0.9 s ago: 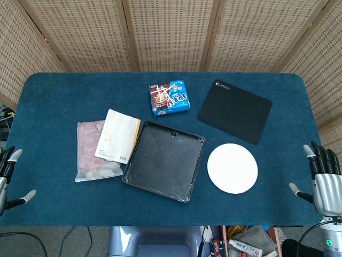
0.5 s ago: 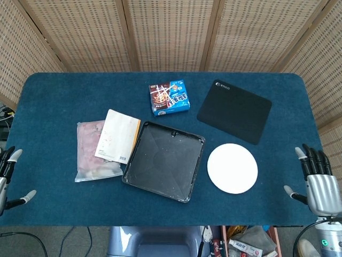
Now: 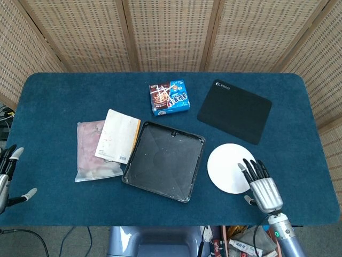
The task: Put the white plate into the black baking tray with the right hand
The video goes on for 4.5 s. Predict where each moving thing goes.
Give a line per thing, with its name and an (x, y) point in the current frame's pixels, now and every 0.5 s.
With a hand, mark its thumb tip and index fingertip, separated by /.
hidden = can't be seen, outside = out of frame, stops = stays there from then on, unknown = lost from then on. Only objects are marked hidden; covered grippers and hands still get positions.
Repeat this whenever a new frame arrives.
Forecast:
white plate: (232, 169) (232, 169) (232, 166) (232, 160) (234, 154) (224, 154) (191, 138) (159, 143) (159, 143) (160, 150)
left robot hand: (36, 189)/(23, 148) (36, 189)/(23, 148) (37, 188)/(24, 147) (37, 188)/(25, 147) (38, 188)/(26, 147) (37, 187)/(26, 147) (36, 184)/(24, 144) (35, 182)/(22, 142) (36, 181)/(24, 141) (38, 182)/(27, 143)
right robot hand: (246, 197)/(239, 164) (236, 196)/(227, 167) (230, 191)/(223, 169) (230, 182)/(225, 167) (232, 171)/(229, 162) (229, 162)/(228, 154) (197, 145)/(193, 138) (161, 147)/(156, 140) (161, 149)/(156, 142) (163, 155)/(154, 144)

